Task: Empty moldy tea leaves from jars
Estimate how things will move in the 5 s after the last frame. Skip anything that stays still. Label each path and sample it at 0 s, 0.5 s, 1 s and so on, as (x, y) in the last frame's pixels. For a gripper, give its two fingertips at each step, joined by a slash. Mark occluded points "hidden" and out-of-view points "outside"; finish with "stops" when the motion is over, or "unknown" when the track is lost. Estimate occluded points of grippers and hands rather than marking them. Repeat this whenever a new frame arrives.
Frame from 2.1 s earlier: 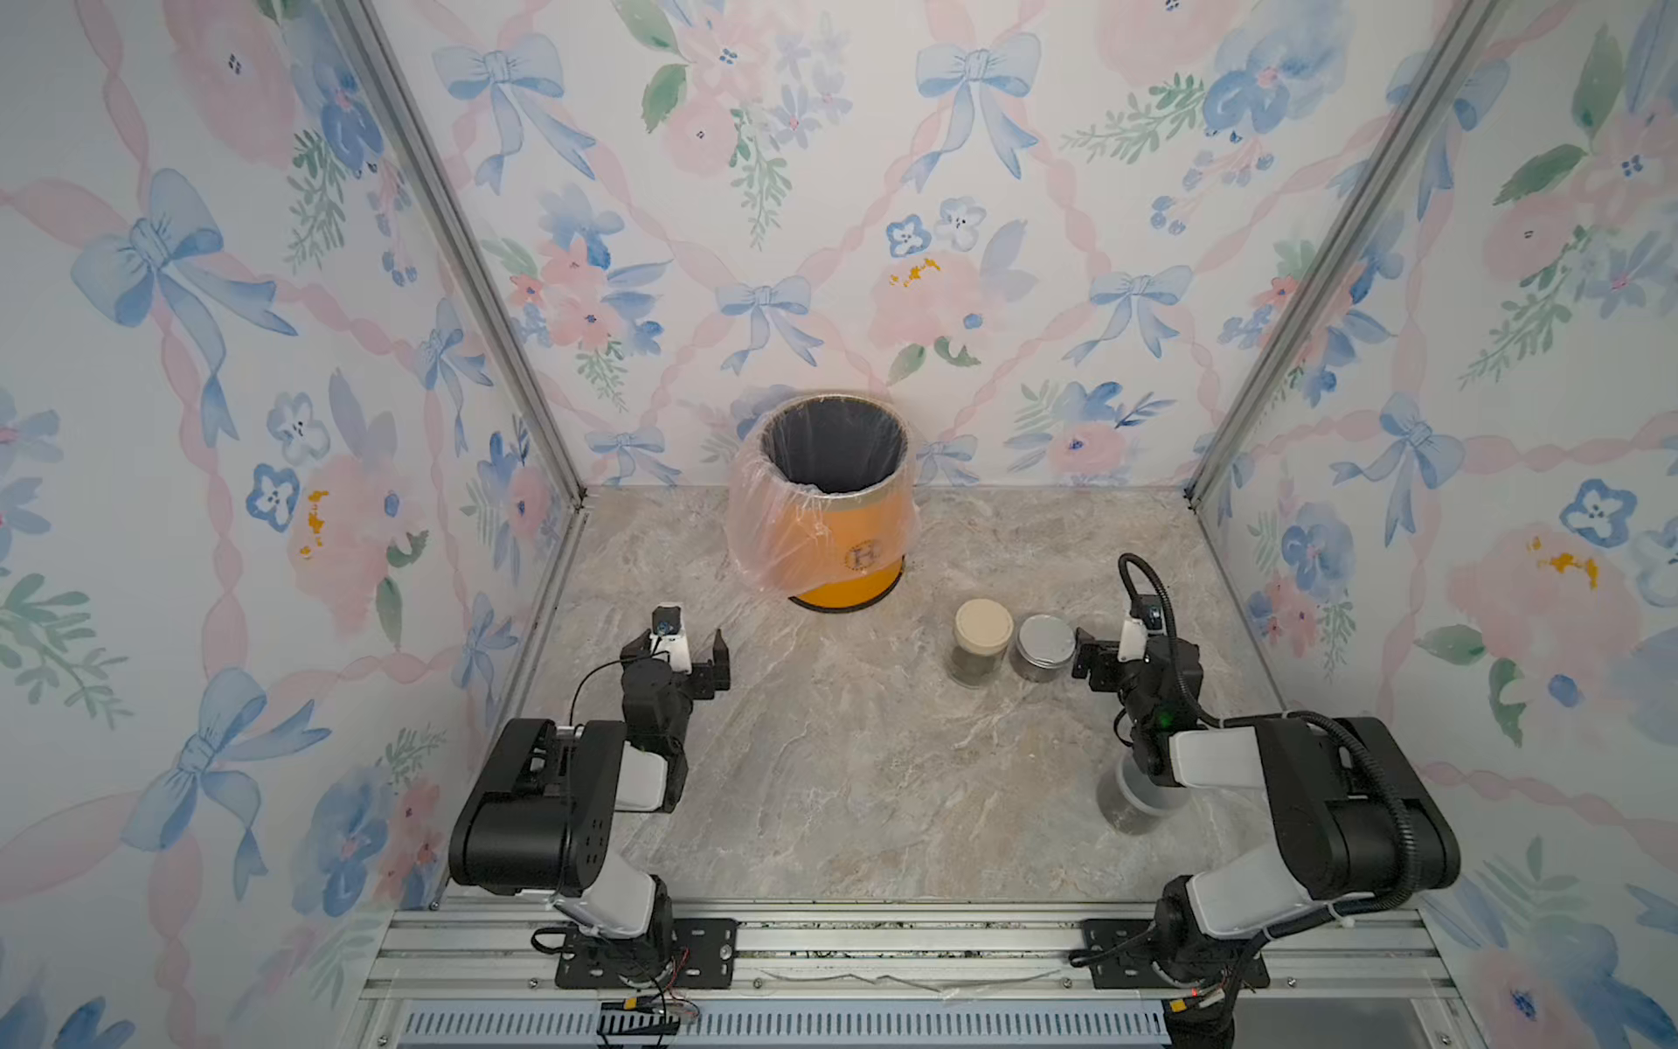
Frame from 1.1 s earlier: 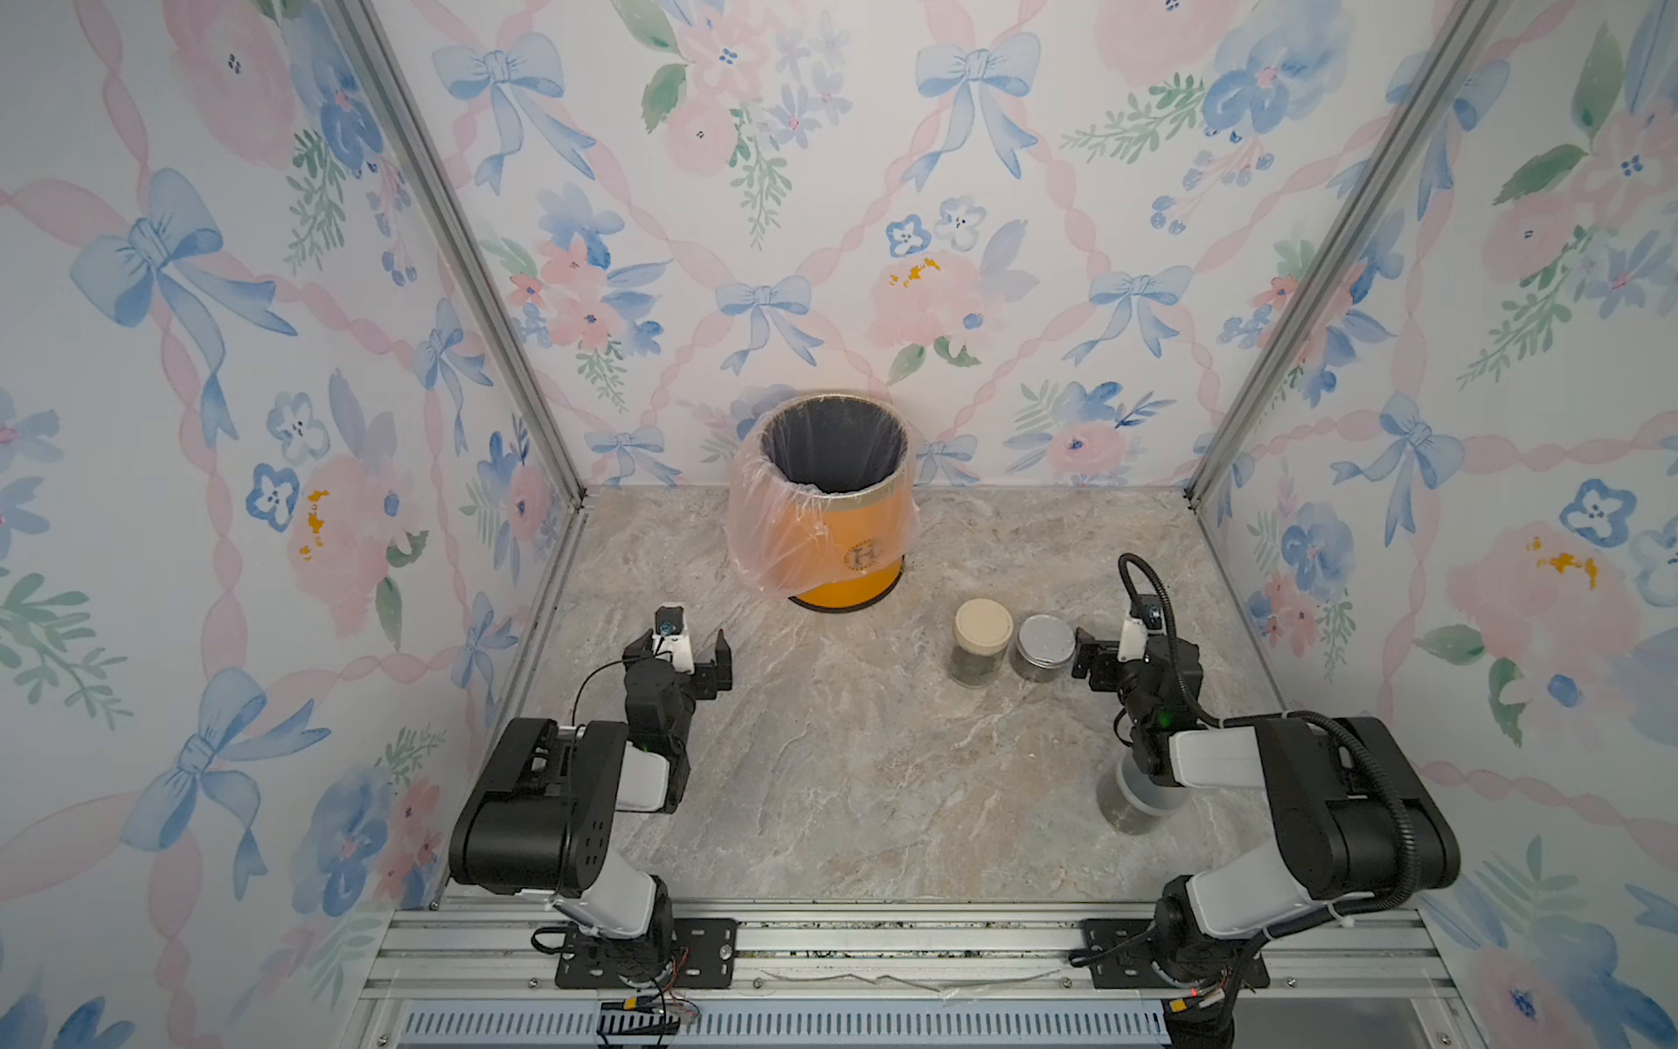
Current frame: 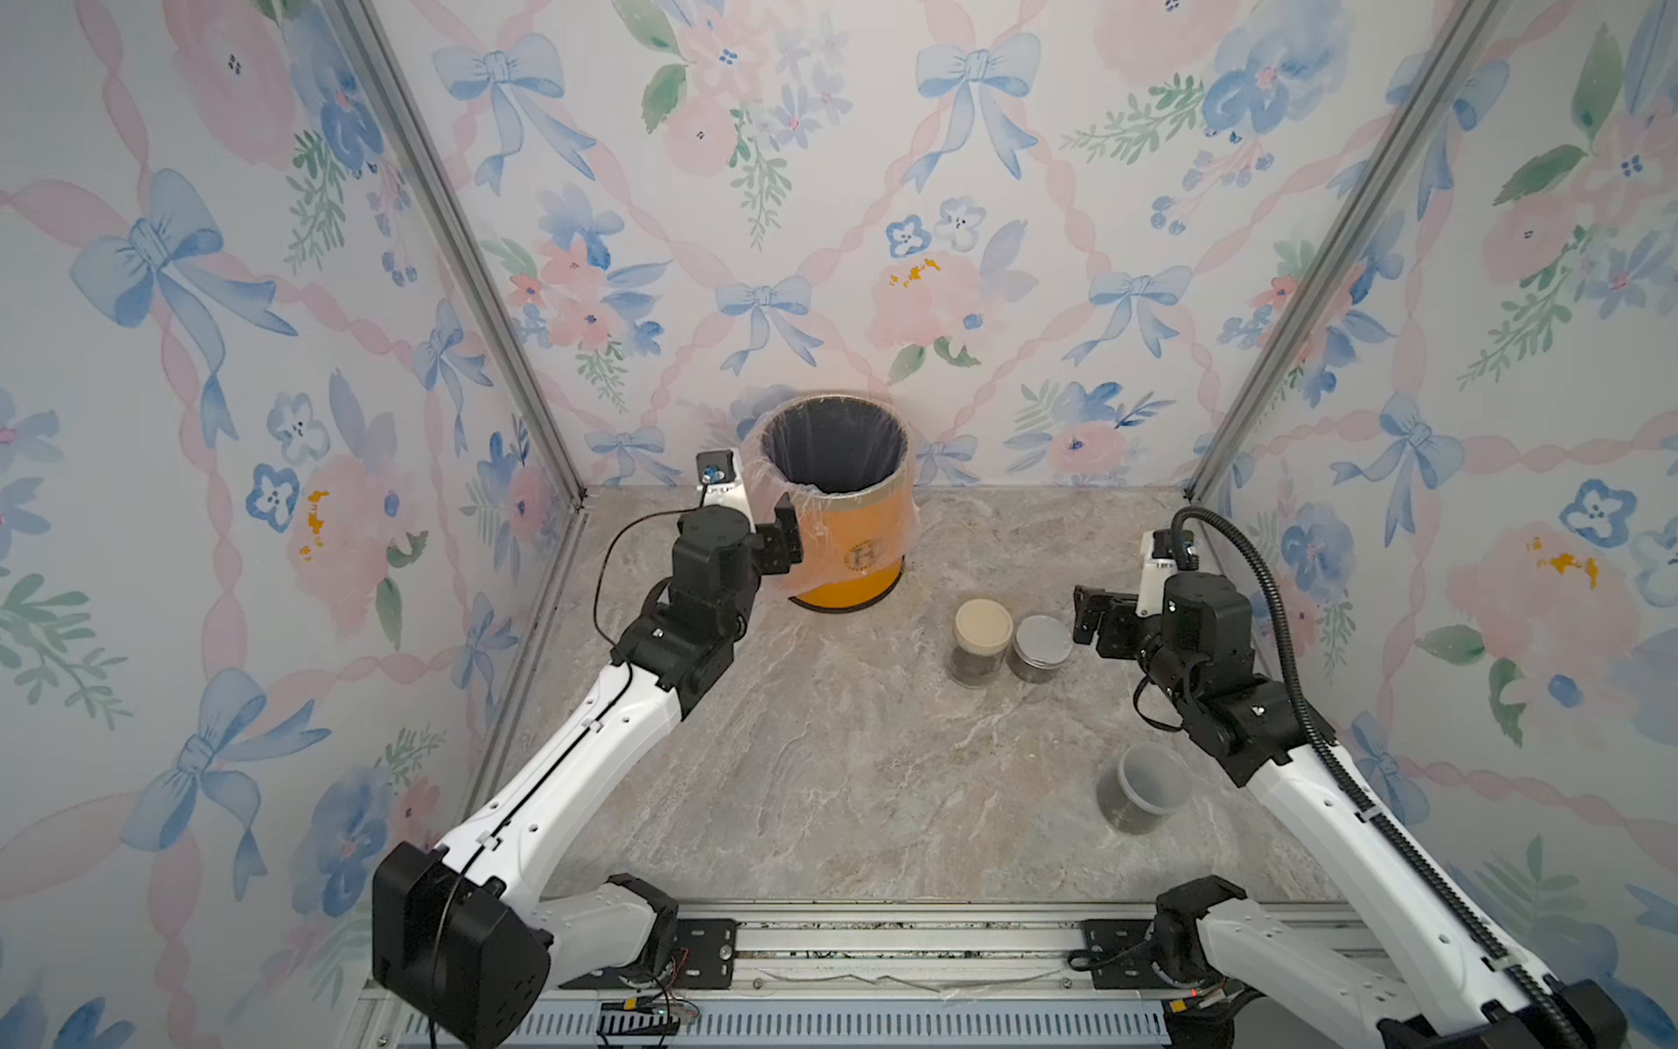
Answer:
orange bin with plastic liner: (836, 501) (836, 501) (837, 506) (838, 513) (839, 519) (818, 566) (805, 606) stops
glass jar with tea leaves: (978, 645) (978, 645) (978, 645) (978, 645) (978, 645) (978, 645) (978, 645) (978, 645) (978, 645) (984, 643) (1031, 631)
beige jar lid: (983, 624) (983, 624) (983, 624) (983, 624) (983, 624) (983, 624) (983, 624) hidden hidden hidden (1080, 601)
robot's left gripper: (719, 503)/(784, 498) (752, 452)/(809, 446) (738, 459)/(780, 448) (754, 453)/(768, 449) (753, 464)/(759, 463) (723, 521)/(726, 521) (705, 557)/(716, 556) (661, 575)/(739, 564) (644, 594)/(725, 587) (686, 585)/(763, 607) (869, 552)/(922, 631)
robot's right gripper: (1080, 587)/(1151, 592) (1054, 636)/(1125, 636) (1029, 651)/(1098, 645) (1009, 657)/(1077, 646) (1010, 650)/(1079, 637) (995, 651)/(1061, 638) (961, 653)/(1024, 635) (958, 637)/(1018, 619) (953, 645)/(1010, 627) (961, 650)/(1008, 635) (1009, 630)/(1063, 617)

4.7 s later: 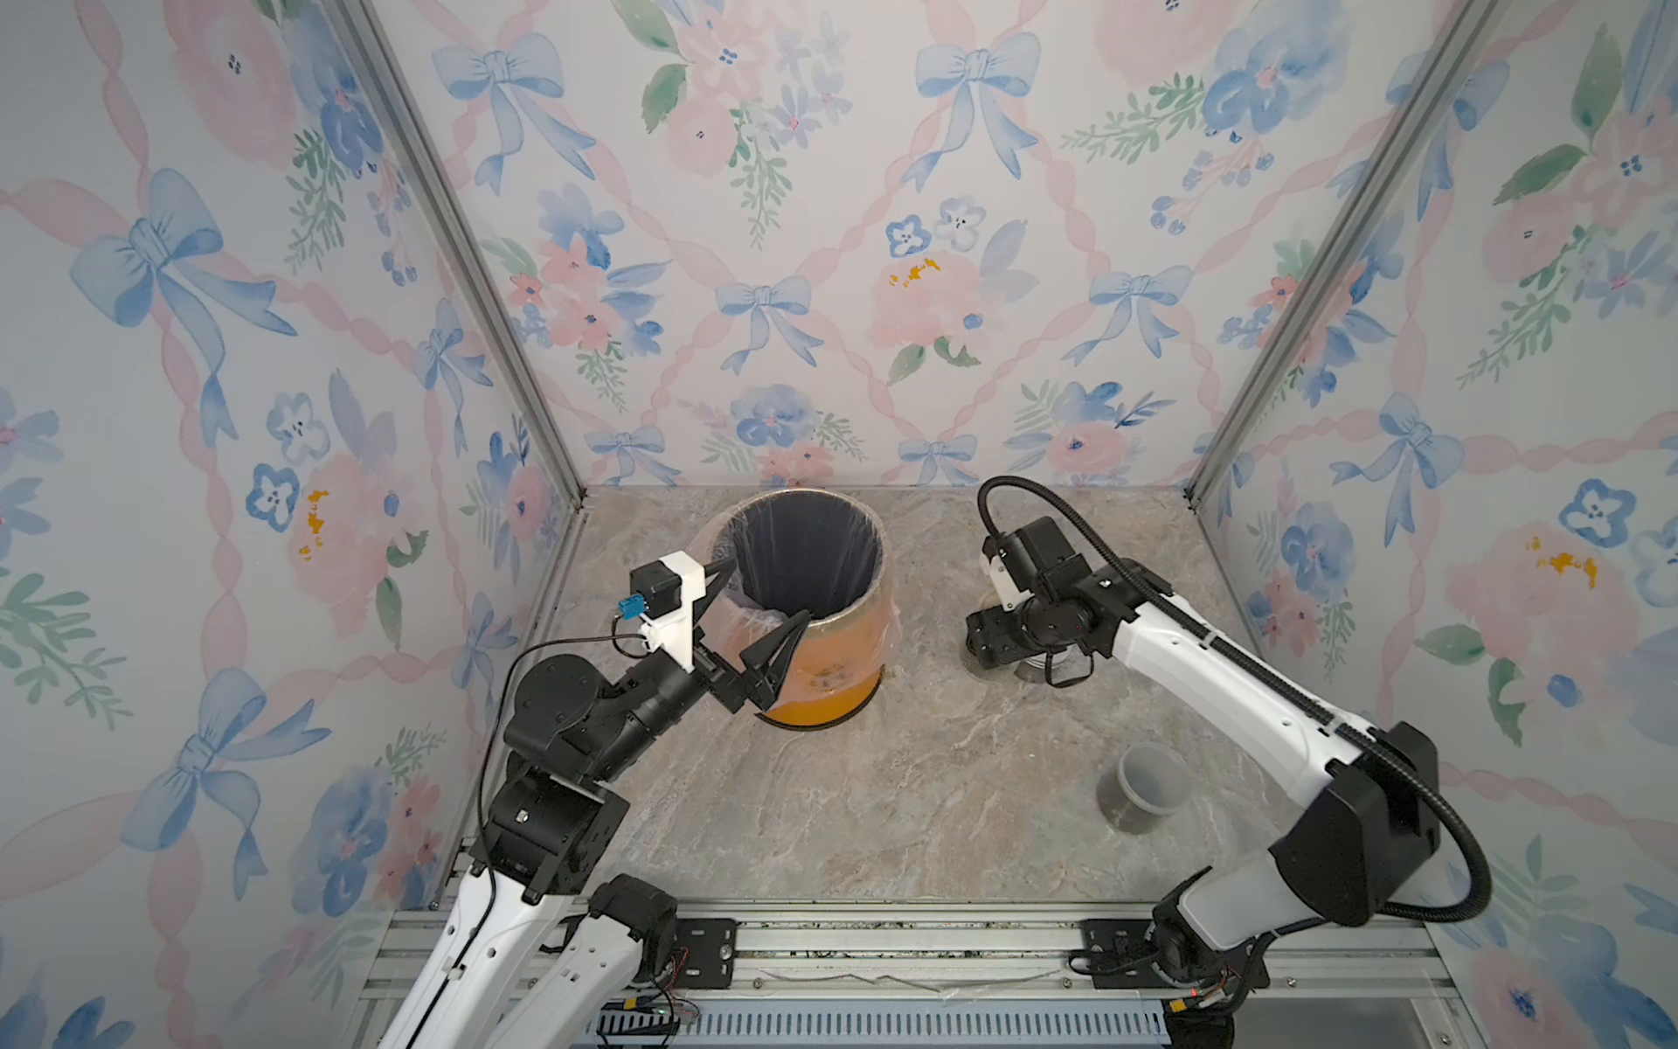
glass jar with tea leaves: (996, 637) (1054, 627) (1075, 614) (1057, 601) (1048, 595) (1042, 586) (1033, 569) (1014, 549) (995, 529) stops
beige jar lid: hidden (1080, 601) (1120, 585) (1102, 576) (1091, 571) (1082, 564) (1070, 548) (1051, 526) (1032, 505) stops
robot's left gripper: (739, 562)/(807, 613) (909, 550)/(959, 630) (985, 580)/(1012, 665) (1037, 579)/(1050, 666) (1048, 574)/(1060, 646) (1043, 576)/(1058, 645) (998, 552)/(1040, 612) (954, 528)/(996, 575) (956, 503)/(995, 546) stops
robot's right gripper: (973, 638)/(1023, 624) (1033, 632)/(1088, 621) (1062, 614)/(1116, 610) (1047, 601)/(1096, 603) (1032, 592)/(1076, 598) (1024, 590)/(1076, 597) (1058, 567)/(1100, 578) (1044, 517)/(1078, 545) (1037, 480)/(1066, 513) (1026, 465)/(1055, 500) (1013, 467)/(1037, 494)

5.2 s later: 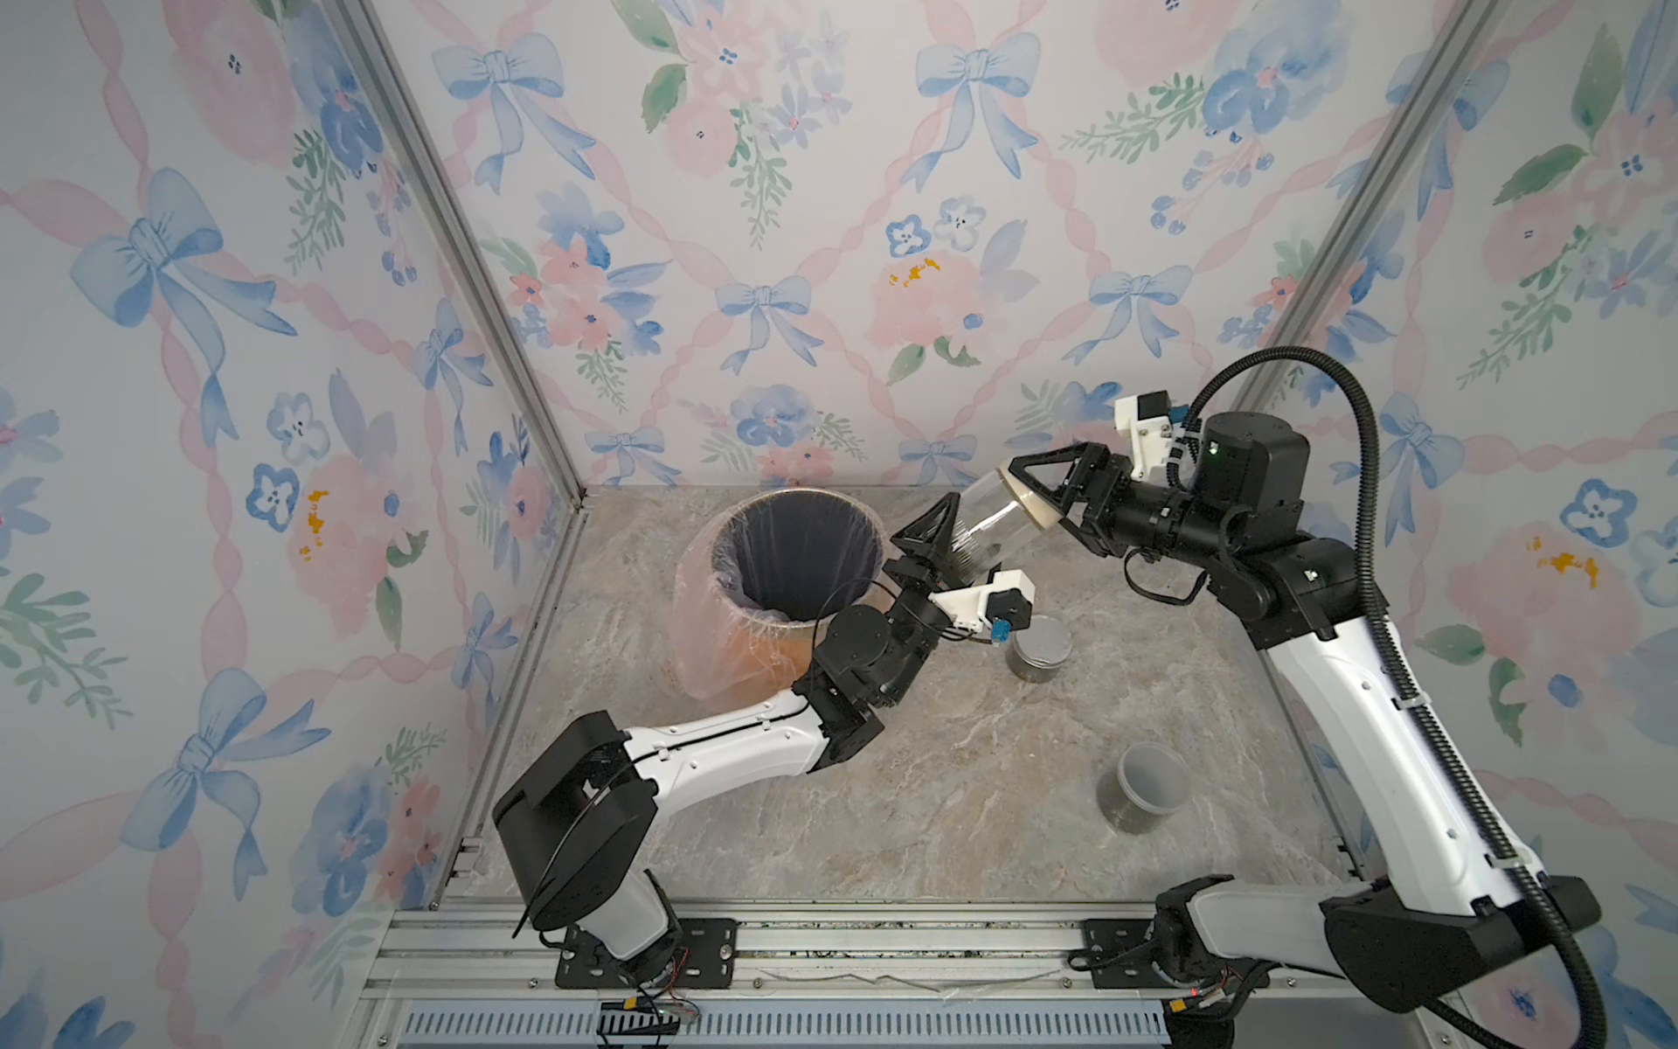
robot's right gripper: (1013, 467)/(1037, 494) (1027, 471)/(1051, 493) (1025, 480)/(1042, 484) (1015, 487)/(1026, 475) (1021, 499)/(1028, 486) (1079, 500)/(1092, 511) (1092, 489)/(1110, 525) (1078, 473)/(1097, 517) (1060, 471)/(1080, 513) (1044, 463)/(1062, 503) (1038, 458)/(1054, 499)

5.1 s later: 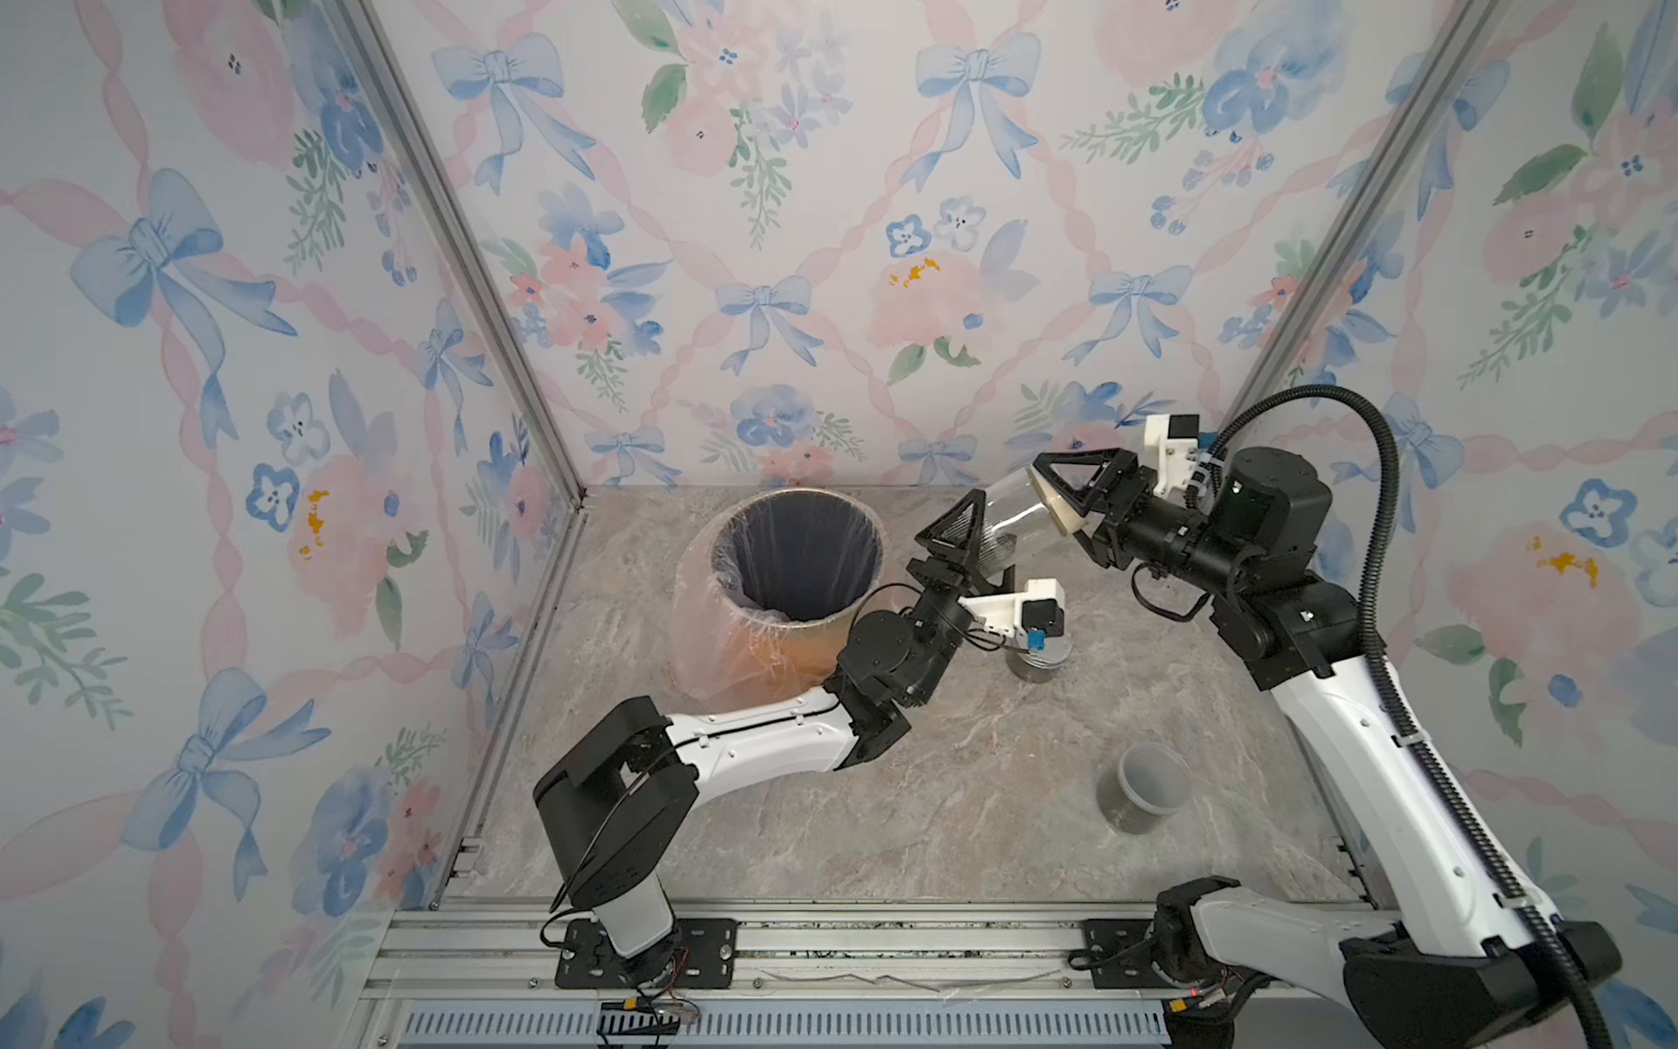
glass jar with tea leaves: (1015, 519) (1015, 522) (1010, 526) (1012, 529) (1009, 516) (1005, 499) (1005, 473) (1009, 466) (1007, 466) (994, 465) (975, 470)
beige jar lid: (1054, 498) (1057, 501) (1052, 503) (1054, 499) (1052, 483) (1049, 465) (1049, 442) (1053, 434) (1055, 435) (1038, 434) (1009, 440)
robot's left gripper: (985, 497)/(1011, 535) (989, 499)/(1017, 541) (985, 499)/(1025, 560) (998, 517)/(1035, 575) (995, 514)/(1028, 568) (994, 498)/(1022, 551) (998, 472)/(1022, 525) (1002, 460)/(1026, 514) (1012, 462)/(1034, 517) (989, 460)/(1012, 518) (943, 459)/(980, 513)
robot's right gripper: (1037, 462)/(1051, 497) (1038, 467)/(1053, 499) (1035, 475)/(1053, 494) (1034, 482)/(1048, 487) (1032, 477)/(1043, 478) (1026, 461)/(1035, 459) (1025, 437)/(1033, 431) (1026, 426)/(1035, 418) (1017, 441)/(1023, 432) (1028, 465)/(1038, 457) (1058, 485)/(1074, 492)

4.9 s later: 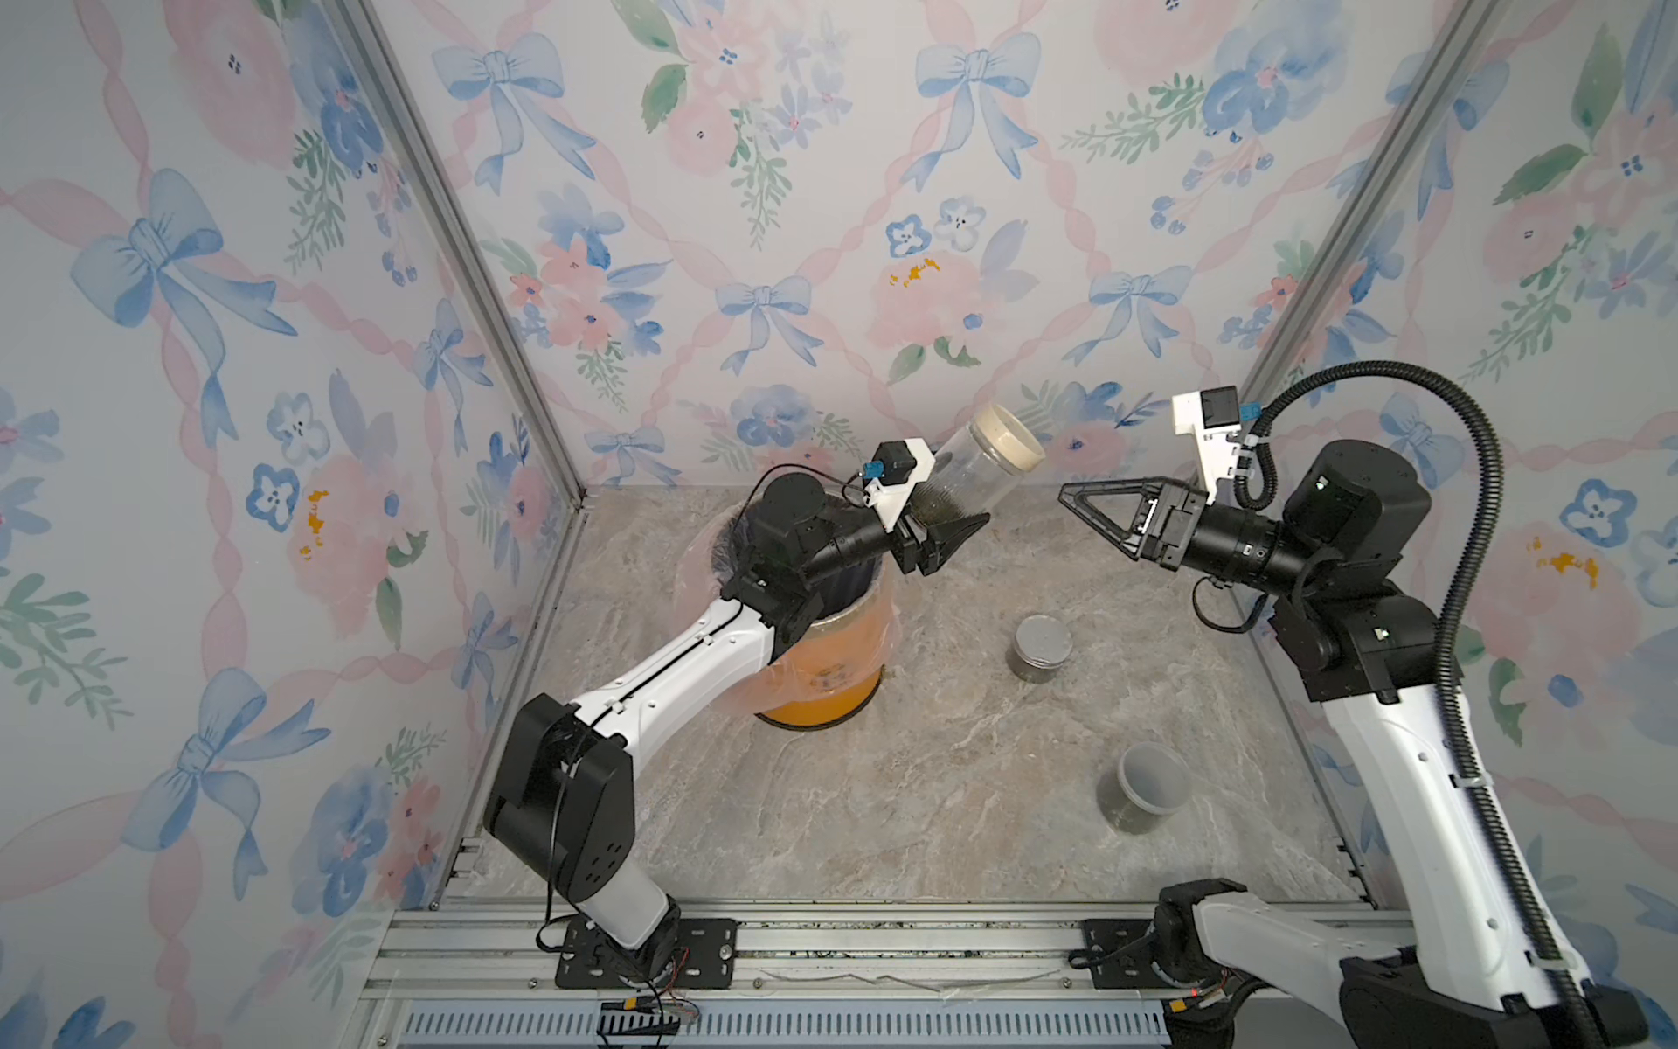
glass jar with tea leaves: (973, 469) (982, 471) (992, 472) stops
beige jar lid: (1007, 438) (1019, 446) (1031, 455) (1034, 447) stops
robot's left gripper: (951, 460)/(986, 515) (933, 440)/(975, 496) (962, 451)/(993, 504) (964, 443)/(995, 496) (968, 442)/(999, 495) (972, 443)/(1003, 496) stops
robot's right gripper: (1057, 496)/(1069, 493) (1056, 430)/(1072, 470) (1049, 400)/(1063, 448) (1045, 407)/(1064, 455) (1039, 410)/(1062, 458) (1043, 397)/(1063, 446) (1034, 403)/(1059, 449) (1033, 417)/(1057, 454) (1034, 417)/(1057, 452) (1036, 414)/(1060, 443) (1029, 418)/(1050, 437)

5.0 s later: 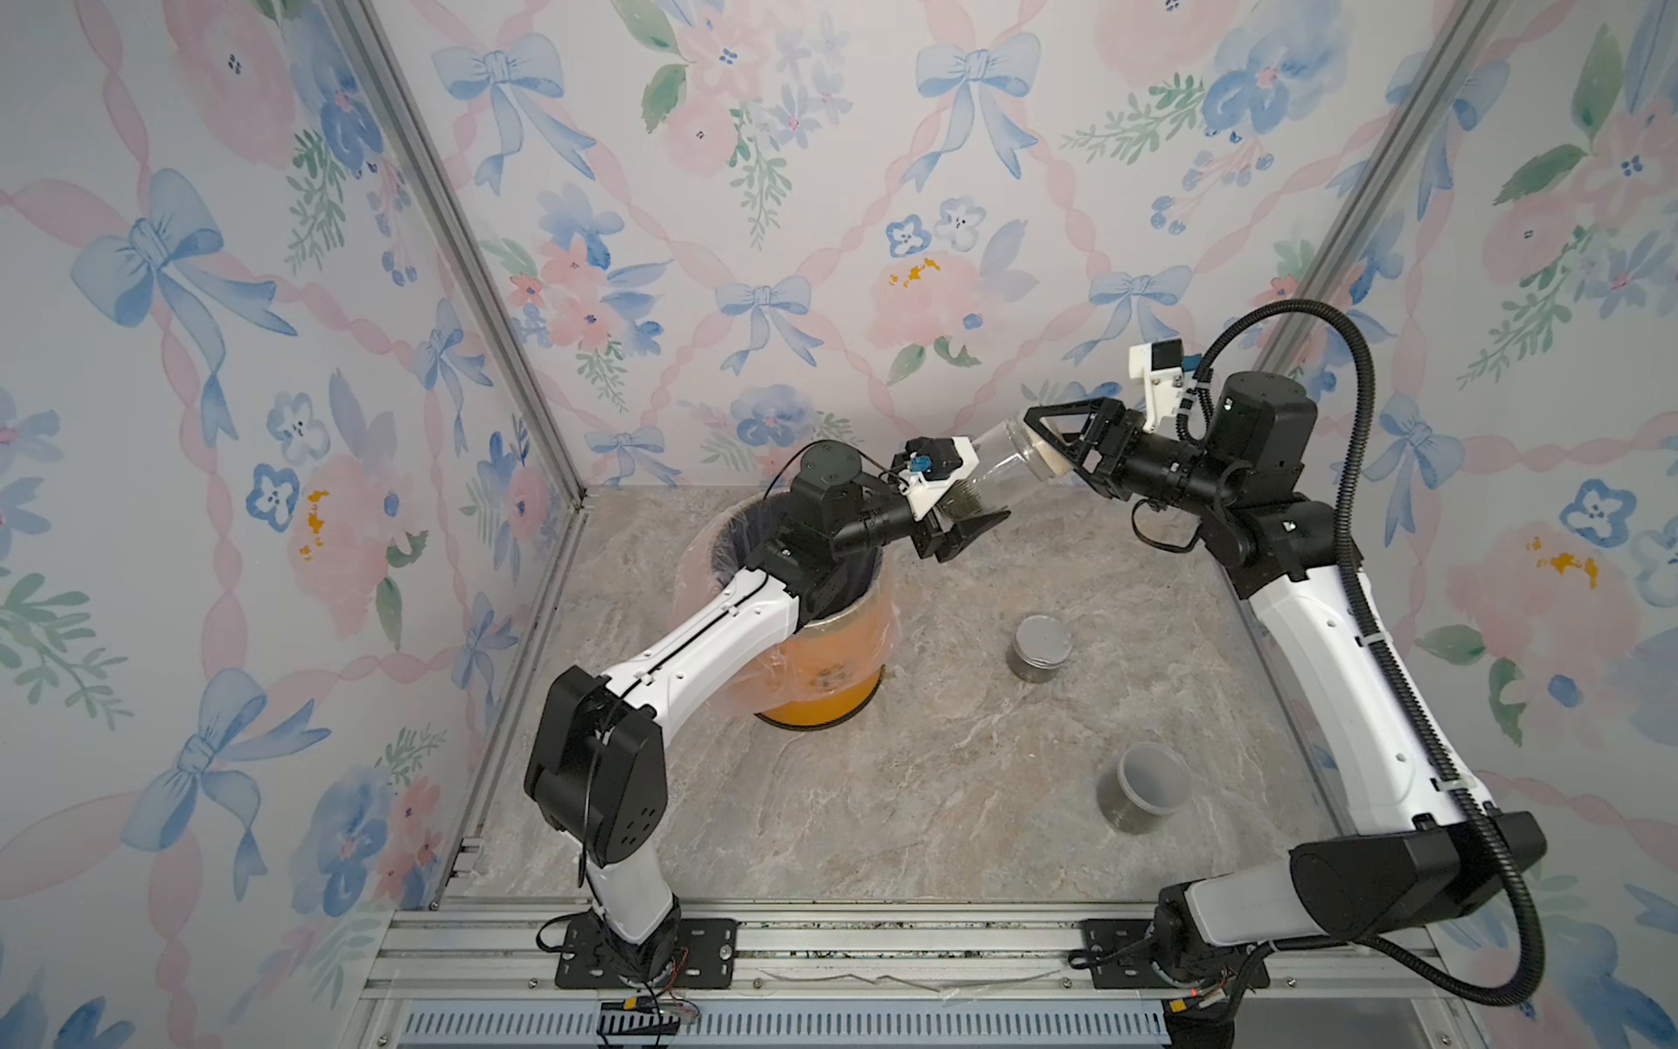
glass jar with tea leaves: (999, 467) (999, 463) (979, 464) (916, 470) (857, 514) (840, 542) (829, 554) (832, 550) (834, 545) (853, 521) (868, 506)
beige jar lid: (1044, 446) (1064, 433) (1078, 475) (1015, 597) (965, 666) (938, 687) stops
robot's left gripper: (980, 452)/(1008, 513) (984, 459)/(1009, 520) (956, 452)/(989, 512) (886, 453)/(936, 506) (832, 499)/(888, 544) (821, 532)/(874, 577) (804, 537)/(860, 584) (806, 542)/(861, 587) (808, 529)/(865, 573) (831, 510)/(885, 553) (855, 496)/(909, 539)
robot's right gripper: (1029, 418)/(1050, 437) (1048, 405)/(1064, 424) (1065, 443)/(1084, 463) (994, 582)/(1029, 580) (941, 668)/(981, 654) (914, 687)/(954, 670) (899, 689)/(948, 668) (923, 649)/(975, 628) (975, 592)/(1010, 575) (919, 532)/(938, 531) (887, 479)/(907, 488)

